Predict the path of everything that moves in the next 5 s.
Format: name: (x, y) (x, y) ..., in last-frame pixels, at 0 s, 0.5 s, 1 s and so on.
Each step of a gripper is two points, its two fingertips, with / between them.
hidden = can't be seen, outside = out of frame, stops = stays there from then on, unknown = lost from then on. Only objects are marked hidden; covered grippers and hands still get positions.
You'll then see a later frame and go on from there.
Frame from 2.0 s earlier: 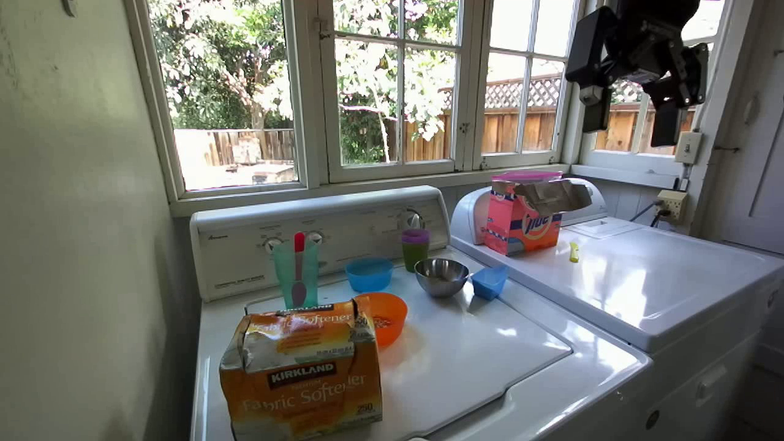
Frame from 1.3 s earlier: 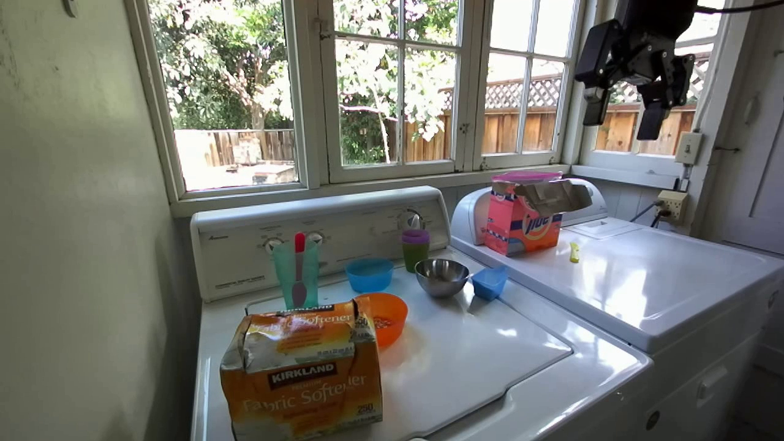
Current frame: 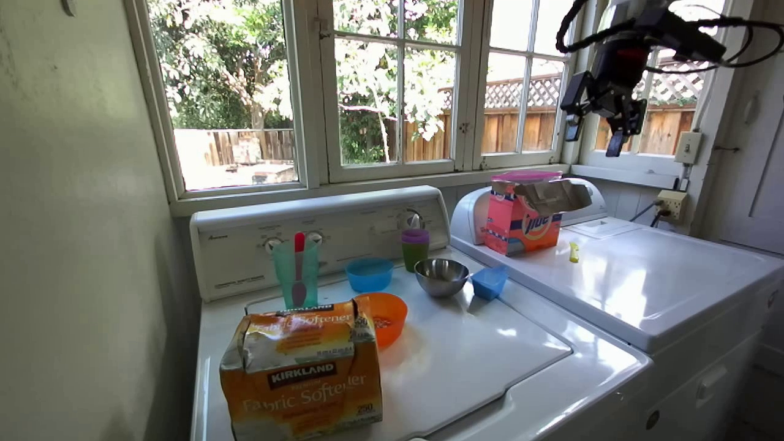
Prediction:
gripper: (612, 156)/(574, 143) (593, 190)/(563, 177) (590, 193)/(560, 180) (581, 221)/(559, 207) (573, 241)/(557, 226) (562, 236)/(548, 222) (543, 240)/(532, 229) (538, 248)/(525, 237) (529, 258)/(516, 245) (521, 275)/(509, 259) (519, 274)/(511, 254)

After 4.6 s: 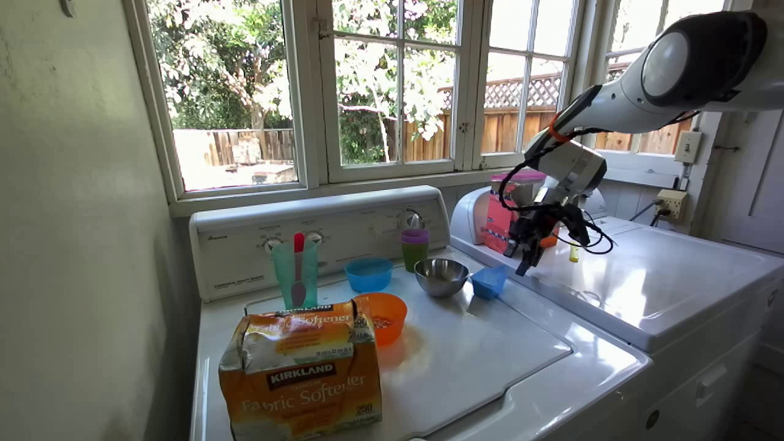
gripper: (520, 276)/(509, 260) (519, 273)/(513, 252) (519, 274)/(517, 251) (514, 276)/(512, 253) (511, 277)/(508, 254) (504, 275)/(501, 250) (504, 279)/(498, 254) (499, 281)/(493, 256) (494, 278)/(489, 254) (489, 275)/(486, 251) (492, 273)/(491, 247)

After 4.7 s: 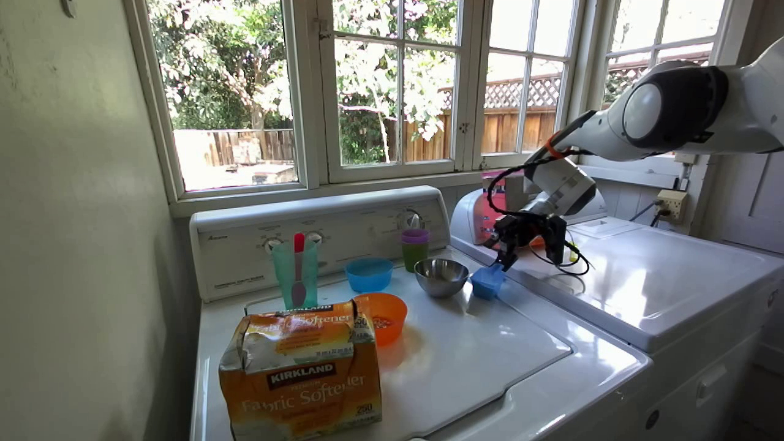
gripper: (490, 274)/(487, 250) (494, 272)/(493, 245) (492, 271)/(491, 244) (494, 273)/(489, 245) (491, 272)/(487, 253) (492, 272)/(488, 258) (491, 269)/(490, 265) (490, 268)/(490, 267) (495, 277)/(489, 258) (506, 283)/(496, 254) (516, 284)/(510, 255)

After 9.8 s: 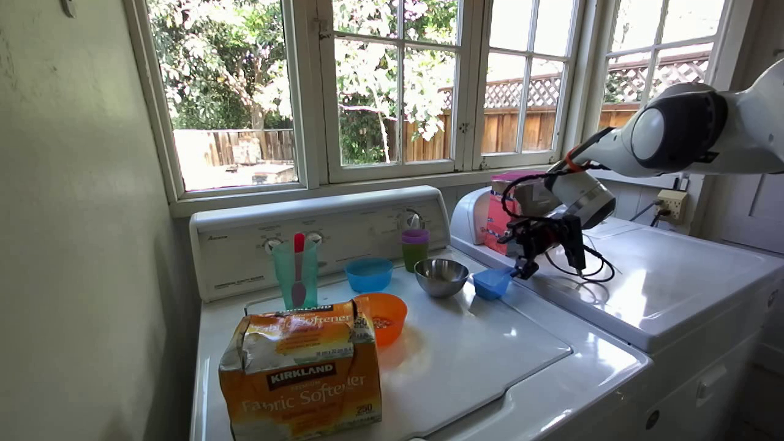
blue plastic scoop: (492, 283) (492, 283) (492, 282) (491, 281) (487, 276) (484, 265) (486, 267) (491, 272) (493, 270) (489, 260) (491, 247)
gripper: (508, 278)/(501, 247) (505, 277)/(498, 245) (504, 275)/(498, 243) (503, 273)/(497, 243) (497, 264)/(495, 253) (496, 259)/(495, 257) (497, 259)/(497, 257) (501, 260)/(501, 258) (502, 255)/(502, 254) (499, 245)/(499, 244) (501, 231)/(501, 230)

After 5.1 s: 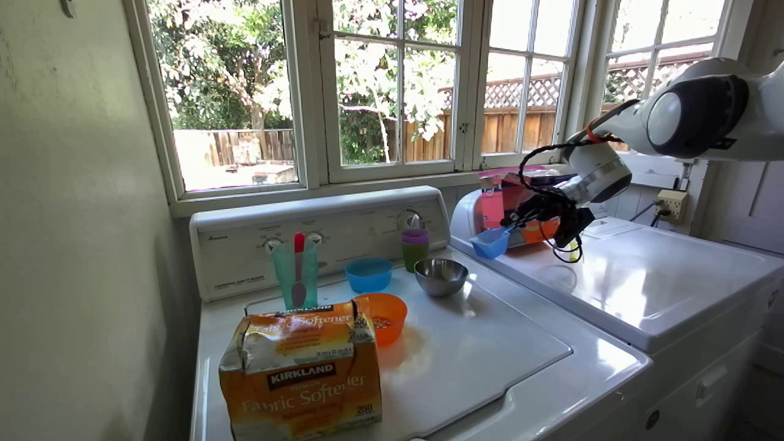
blue plastic scoop: (491, 243) (495, 231) (501, 228) (498, 204) (503, 190) (510, 177) (516, 163) (522, 150) (528, 137) (536, 125) (539, 121)
gripper: (503, 228)/(503, 227) (509, 217)/(510, 216) (516, 215)/(517, 214) (513, 197)/(514, 196) (522, 174)/(522, 173) (532, 169)/(532, 168) (551, 153)/(552, 152) (551, 135)/(552, 134) (551, 134)/(552, 133) (562, 112)/(562, 111) (563, 113)/(563, 112)

